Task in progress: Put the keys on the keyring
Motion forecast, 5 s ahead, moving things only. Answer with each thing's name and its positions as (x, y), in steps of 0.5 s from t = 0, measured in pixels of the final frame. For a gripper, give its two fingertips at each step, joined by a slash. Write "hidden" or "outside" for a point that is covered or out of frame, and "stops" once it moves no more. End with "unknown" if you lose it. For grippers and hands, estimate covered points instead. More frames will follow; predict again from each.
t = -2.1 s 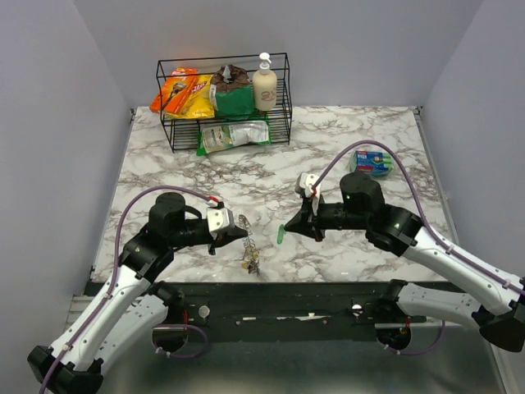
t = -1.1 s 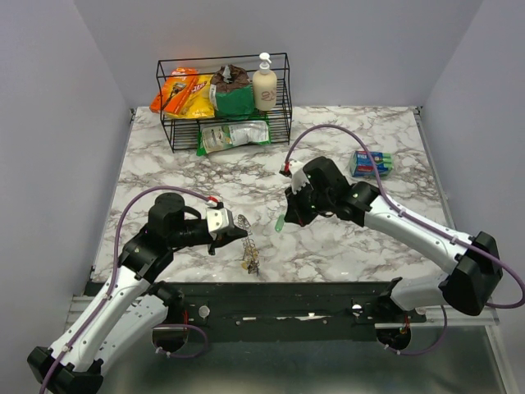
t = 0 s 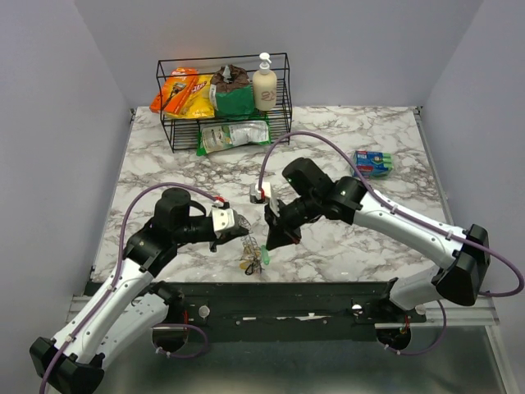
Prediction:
key with green tag: (266, 253) (260, 249) (256, 248) (256, 247) (256, 247) (267, 242) (298, 220) (293, 227) stops
robot's right gripper: (267, 248)/(267, 248) (261, 244)/(261, 244) (257, 242)/(257, 242) (256, 240)/(256, 240) (257, 241)/(257, 241) (265, 238)/(265, 238) (303, 217)/(303, 217) (294, 229)/(313, 219) (290, 221)/(308, 213) (291, 218)/(300, 213) (292, 222)/(299, 218)

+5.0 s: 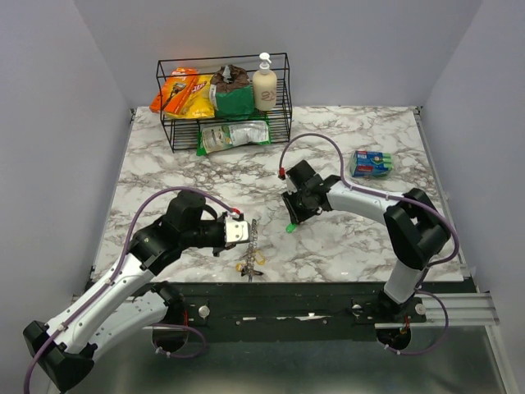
key with green tag: (293, 226) (293, 224) (291, 216) (284, 217) (281, 226) (274, 234) (262, 242) (257, 241) (256, 238) stops
robot's right gripper: (292, 222)/(299, 218) (295, 221)/(295, 221) (294, 215)/(294, 215) (286, 217)/(286, 217) (283, 223)/(283, 223) (276, 233)/(276, 233) (263, 239)/(263, 239) (258, 239)/(258, 239) (256, 237)/(256, 237) stops

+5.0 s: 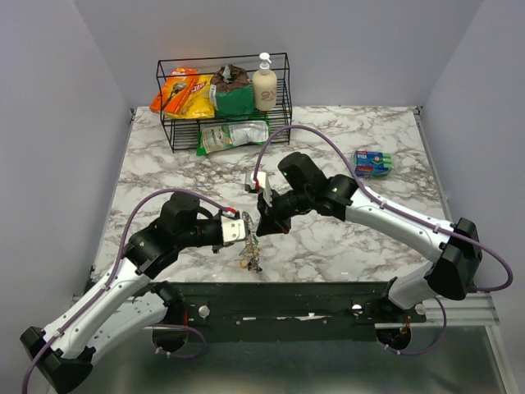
key with green tag: (256, 236) (256, 237) (260, 241) (268, 238) (270, 236) (271, 236) (271, 236) (271, 235) (272, 235) (276, 239) (279, 242)
large metal keyring with keys: (250, 240) (251, 241) (255, 241) (264, 238) (266, 238) (265, 237) (266, 238) (267, 238) (268, 239) (270, 240) (274, 244)
robot's left gripper: (251, 233)/(251, 233) (253, 233)/(253, 233) (255, 233)/(255, 233) (263, 229)/(263, 229) (265, 226)/(265, 226) (265, 226)/(265, 226) (265, 225)/(265, 225) (266, 225)/(266, 225) (261, 216)/(262, 232) (266, 221)/(266, 231) (269, 225)/(268, 234)
robot's right gripper: (257, 233)/(257, 233) (257, 234)/(258, 233) (268, 236)/(273, 206) (271, 233)/(273, 200) (272, 235)/(270, 214) (269, 233)/(268, 222) (268, 231)/(267, 224) (268, 228)/(268, 228) (267, 225)/(267, 225) (273, 231)/(273, 231) (275, 233)/(275, 233)

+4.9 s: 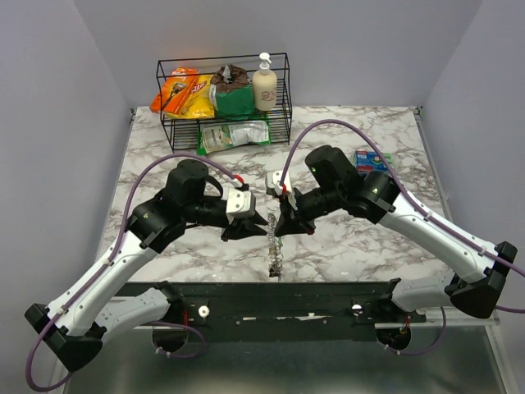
key with green tag: (279, 242) (278, 242) (277, 241) (278, 240) (280, 240) (283, 233) (283, 228) (279, 222) (277, 222) (279, 222) (277, 227)
large metal keyring with keys: (274, 244) (274, 245) (272, 241) (274, 242) (275, 241) (277, 238) (273, 234) (272, 222) (270, 230) stops
robot's left gripper: (269, 225)/(268, 233) (271, 226)/(271, 234) (274, 226)/(274, 233) (275, 231)/(275, 231) (275, 233)/(275, 233) (277, 223)/(277, 223) (272, 222)/(272, 222) (269, 214)/(269, 214) stops
robot's right gripper: (275, 233)/(275, 233) (275, 233)/(275, 233) (274, 232)/(274, 232) (275, 232)/(275, 232) (275, 238)/(274, 217) (280, 219)/(285, 190) (289, 207)/(292, 183) (277, 212)/(280, 195) (275, 215)/(278, 204) (275, 215)/(277, 208) (277, 217)/(277, 217)

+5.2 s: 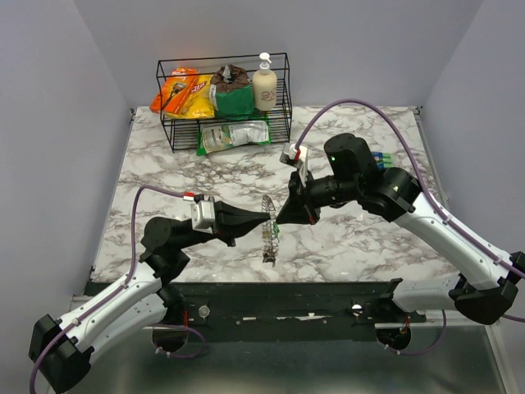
key with green tag: (276, 230) (250, 241) (218, 254) (221, 261) (221, 262) (221, 262) (221, 262) (222, 259) (226, 252) (229, 245) (231, 242)
large metal keyring with keys: (270, 228) (264, 241) (256, 251) (255, 251) (254, 251) (254, 251) (255, 251) (256, 247) (258, 240) (261, 235) (262, 232)
robot's left gripper: (270, 215)/(270, 215) (270, 215)/(270, 215) (267, 216)/(267, 216) (256, 207)/(256, 207) (223, 203)/(242, 208) (218, 192)/(244, 192) (210, 187)/(235, 182) (212, 189)/(236, 184) (212, 193)/(236, 188) (213, 198)/(237, 193) (213, 200)/(237, 195)
robot's right gripper: (276, 220)/(277, 220) (275, 227)/(277, 219) (280, 231)/(283, 212) (275, 240)/(281, 217) (263, 251)/(272, 234) (255, 247)/(255, 247) (256, 243)/(256, 243) (257, 234)/(257, 234) (260, 228)/(260, 228) (264, 221)/(264, 221) (265, 220)/(265, 220)

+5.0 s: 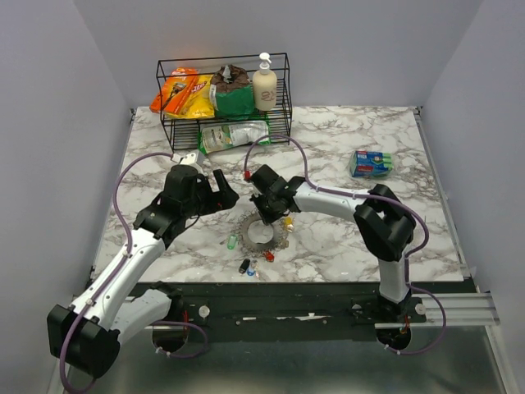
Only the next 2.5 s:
robot's left gripper: (213, 200)/(237, 195) (212, 202)/(236, 197) (211, 202)/(235, 198) (211, 202)/(235, 197) (206, 192)/(230, 187) (194, 190)/(218, 181)
robot's right gripper: (265, 221)/(265, 221) (266, 213)/(266, 213) (301, 195)/(301, 195) (320, 171)/(336, 169) (328, 170)/(351, 163) (335, 170)/(359, 160)

